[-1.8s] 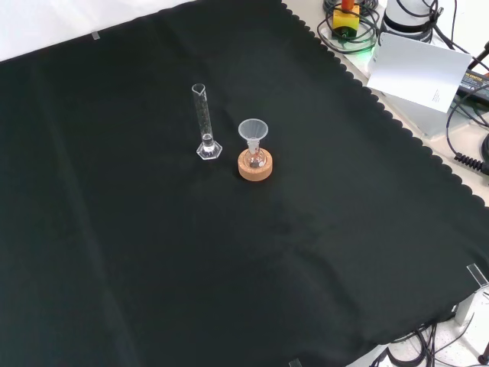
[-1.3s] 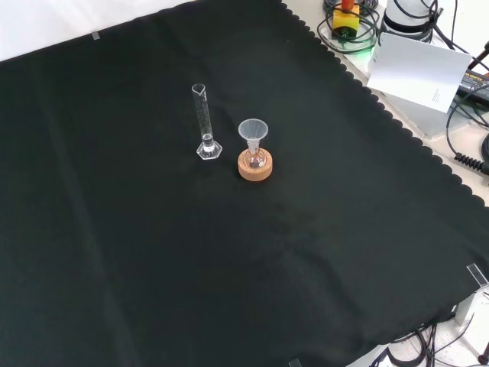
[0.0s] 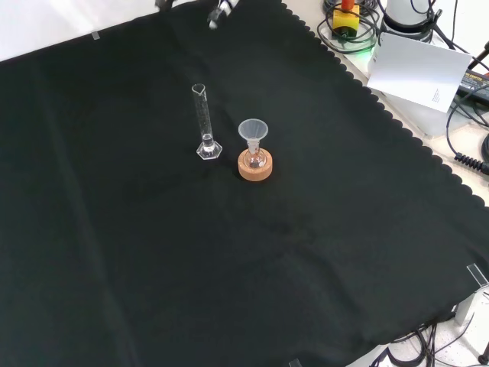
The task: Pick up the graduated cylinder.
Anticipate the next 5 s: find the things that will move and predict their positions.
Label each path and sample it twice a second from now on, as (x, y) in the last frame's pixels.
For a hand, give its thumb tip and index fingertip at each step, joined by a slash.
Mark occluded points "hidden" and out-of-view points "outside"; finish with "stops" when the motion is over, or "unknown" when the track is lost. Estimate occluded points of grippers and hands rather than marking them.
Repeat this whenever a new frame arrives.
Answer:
white five-fingered robot hand: (212, 27)/(163, 10) (207, 43)/(156, 30) (194, 22)/(144, 5) (206, 64)/(155, 53) (213, 84)/(162, 77) (217, 92)/(167, 87) (220, 101)/(170, 97) (221, 109)/(171, 107) (222, 117)/(172, 116) (222, 120)/(174, 119) (221, 123)/(175, 122)

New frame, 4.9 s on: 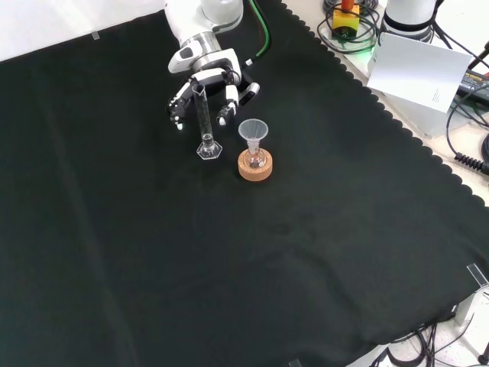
glass graduated cylinder: (205, 123) (205, 123) (205, 123) (205, 123) (205, 123) (205, 123) (205, 122) (204, 118) (202, 112) (201, 110) (200, 106)
white five-fingered robot hand: (222, 122)/(175, 122) (220, 125)/(177, 124) (218, 127)/(180, 126) (216, 128)/(182, 128) (214, 128)/(183, 128) (214, 127)/(181, 127) (213, 127)/(185, 126) (212, 124)/(188, 122) (210, 120)/(188, 119) (211, 119)/(188, 118) (211, 115)/(189, 115)

